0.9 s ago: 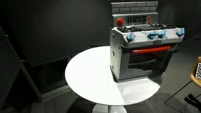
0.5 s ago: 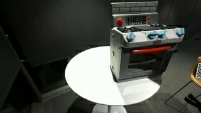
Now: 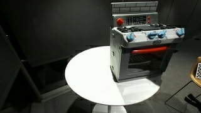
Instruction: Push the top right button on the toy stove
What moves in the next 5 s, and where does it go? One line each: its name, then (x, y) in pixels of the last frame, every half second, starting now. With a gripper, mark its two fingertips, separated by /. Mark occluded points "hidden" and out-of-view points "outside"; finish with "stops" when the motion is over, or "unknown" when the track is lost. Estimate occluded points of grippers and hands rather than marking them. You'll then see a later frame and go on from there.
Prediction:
black robot gripper: outside (193, 20)/(191, 19) (177, 17)/(176, 16) (167, 18)/(165, 17) (164, 18)/(163, 17) (161, 19)/(160, 18) (159, 18)/(158, 17) (157, 17)/(156, 16) (156, 16)/(154, 15) (156, 15)/(155, 15) (154, 16)/(153, 16)

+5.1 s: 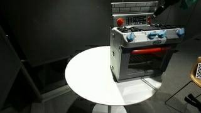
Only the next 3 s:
black robot gripper: (154, 17)/(153, 16) (153, 17)/(152, 16) (152, 17)/(151, 16) (152, 17)/(151, 16) (153, 17)/(152, 16) (160, 17)/(158, 16) (166, 19)/(165, 17)

